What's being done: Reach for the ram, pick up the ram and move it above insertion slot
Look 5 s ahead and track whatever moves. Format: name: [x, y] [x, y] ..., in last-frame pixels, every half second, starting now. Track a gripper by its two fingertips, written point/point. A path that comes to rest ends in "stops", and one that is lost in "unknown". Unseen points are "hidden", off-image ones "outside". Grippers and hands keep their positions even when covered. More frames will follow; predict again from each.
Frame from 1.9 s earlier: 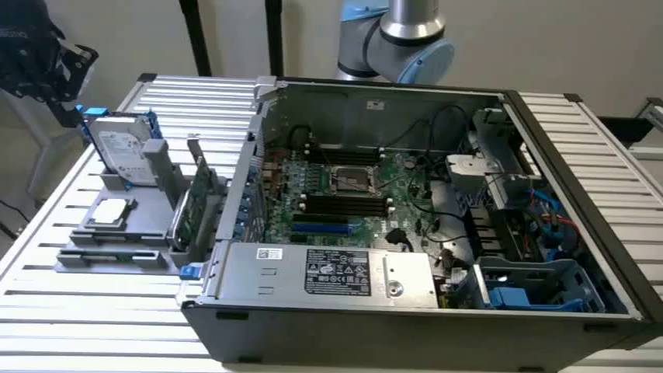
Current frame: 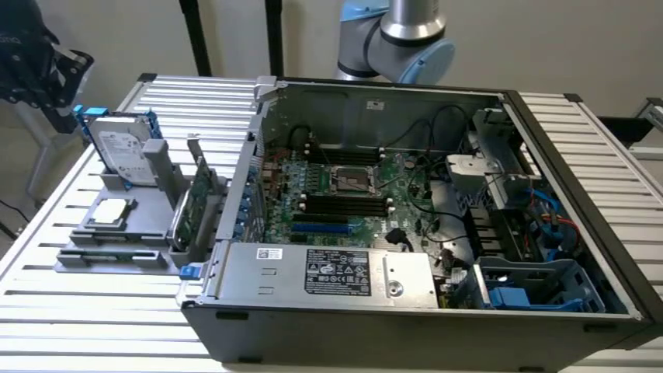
gripper: [72, 126]/[71, 126] [66, 135]/[66, 135] [70, 142]/[70, 142] [75, 150]/[74, 150] [73, 159]/[73, 159] stops

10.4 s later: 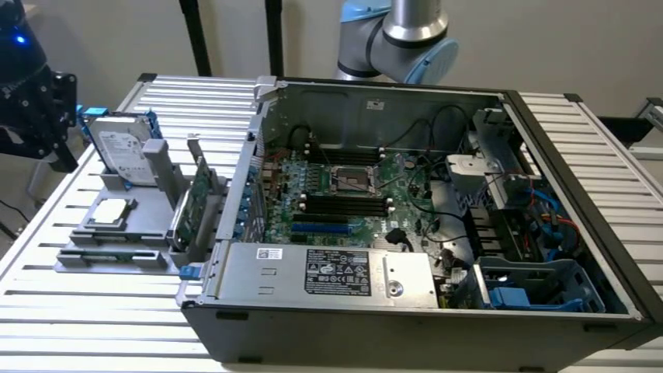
gripper: [69, 169]/[69, 169] [70, 170]/[70, 171] [72, 172]/[71, 172] [73, 171]/[71, 174] [77, 166]/[68, 182] [81, 170]/[71, 190] [84, 176]/[74, 196] [87, 183]/[76, 203] [89, 190]/[79, 210] [91, 196]/[81, 217] [94, 202]/[84, 222]

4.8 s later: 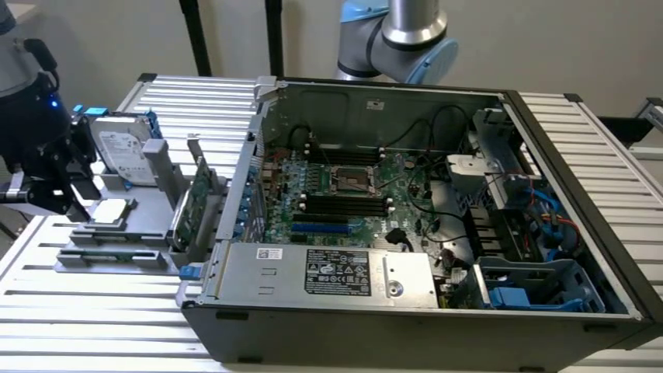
gripper: [93, 200]/[83, 220] [96, 205]/[85, 225] [98, 209]/[88, 230] [101, 214]/[91, 234] [103, 218]/[94, 238] [106, 222]/[97, 242] [108, 226]/[99, 246] [111, 230]/[102, 250] [113, 234]/[104, 254] [115, 237]/[106, 257] [116, 242]/[107, 261]

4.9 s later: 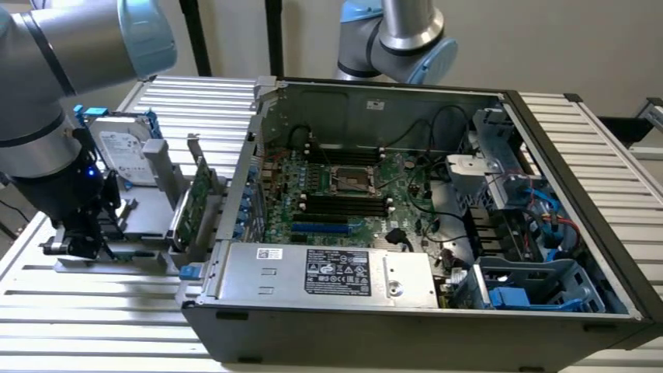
gripper: [116, 241]/[107, 260] [116, 245]/[107, 265] [116, 248]/[107, 268] [118, 251]/[109, 271] [120, 251]/[111, 271] [119, 256]/[114, 267] stops

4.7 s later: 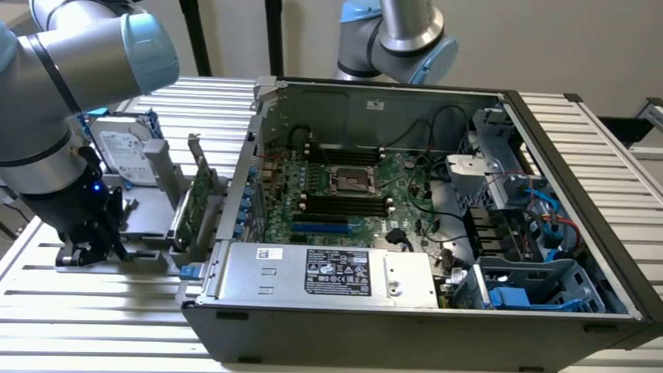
green RAM stick: [111, 256] [111, 255] [111, 254] [110, 253] [110, 252] [109, 251] [109, 250] [105, 241] [100, 233] [96, 225] [96, 216]
gripper: [118, 259]/[117, 261] [118, 259]/[117, 261] [119, 258]/[118, 260] [119, 258]/[118, 260] [118, 257]/[117, 259] [118, 255]/[117, 258] [116, 253]/[115, 256] [113, 249]/[112, 251] [107, 240]/[106, 243] [101, 231]/[100, 233] [100, 220]/[99, 222]

